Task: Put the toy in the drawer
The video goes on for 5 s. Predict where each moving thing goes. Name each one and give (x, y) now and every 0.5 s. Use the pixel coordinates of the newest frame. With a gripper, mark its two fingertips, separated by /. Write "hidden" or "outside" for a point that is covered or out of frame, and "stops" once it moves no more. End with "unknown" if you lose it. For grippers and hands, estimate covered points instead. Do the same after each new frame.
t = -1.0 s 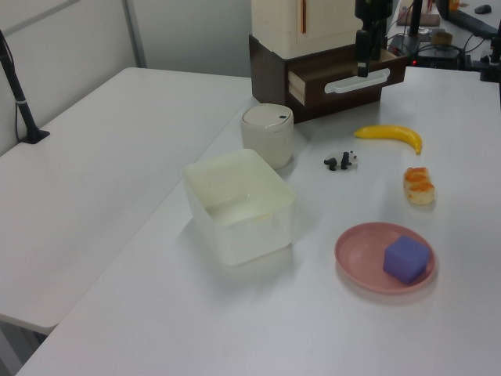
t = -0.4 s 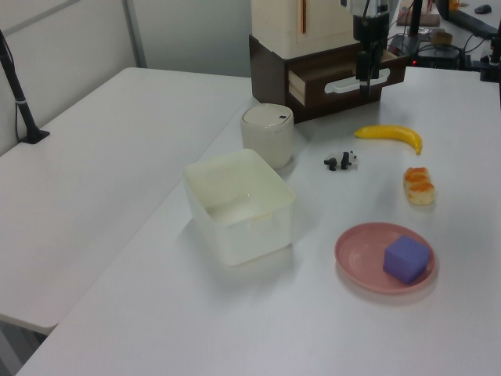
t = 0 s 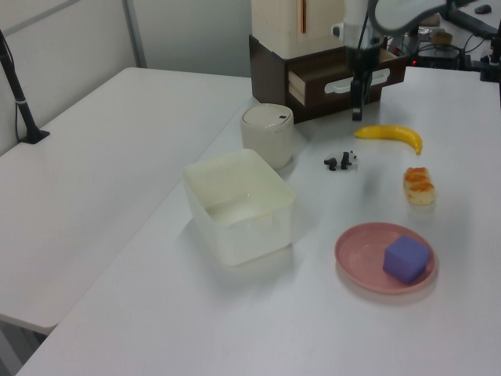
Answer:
black and white panda toy: (341, 161) (341, 161) (340, 160) (340, 153) (342, 127) (338, 88) (355, 48) (349, 55) hidden hidden hidden
gripper: (364, 103)/(357, 118) (351, 133)/(345, 150) (345, 150)/(341, 163) (342, 153)/(340, 161) (347, 123)/(345, 131) (337, 86)/(336, 94) (355, 43)/(358, 51) (348, 45)/(352, 55) (338, 36)/(347, 58) (329, 62)/(331, 83) (344, 73)/(334, 88)

